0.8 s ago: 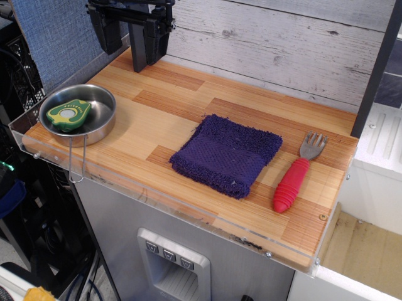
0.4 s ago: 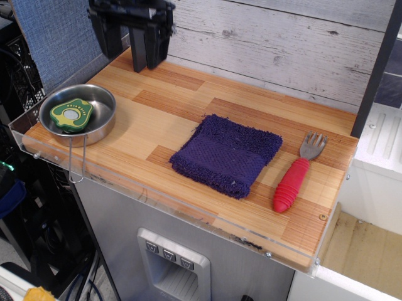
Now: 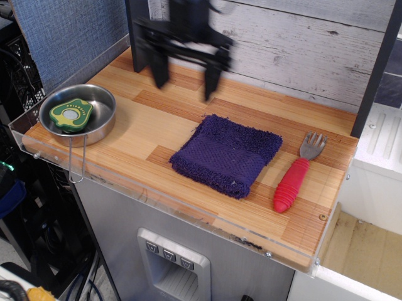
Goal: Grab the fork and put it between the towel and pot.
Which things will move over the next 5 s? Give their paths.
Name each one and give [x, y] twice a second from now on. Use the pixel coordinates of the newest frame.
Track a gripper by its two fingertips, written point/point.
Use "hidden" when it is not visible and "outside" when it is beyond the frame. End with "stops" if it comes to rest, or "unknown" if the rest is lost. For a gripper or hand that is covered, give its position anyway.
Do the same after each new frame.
fork with red handle: [298, 171] [298, 171] [298, 171] [298, 171] [313, 174] [279, 145] [244, 116] [202, 98] [183, 90] [174, 92] [167, 96]
black robot gripper: [160, 87]/[208, 100] [237, 135]/[288, 156] [259, 164]/[310, 184] [269, 187]/[317, 206] [287, 193]/[315, 204] [253, 161]/[281, 172] [218, 129]/[248, 139] [179, 112]/[203, 120] [160, 102]/[180, 110] [150, 105]/[171, 113] [142, 113]/[166, 119]

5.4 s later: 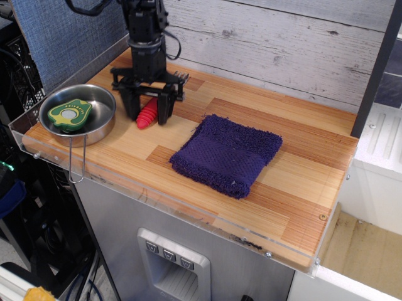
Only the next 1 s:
black robot gripper: [134, 120]/[162, 125] [114, 96]/[150, 102] [101, 82]/[143, 88]

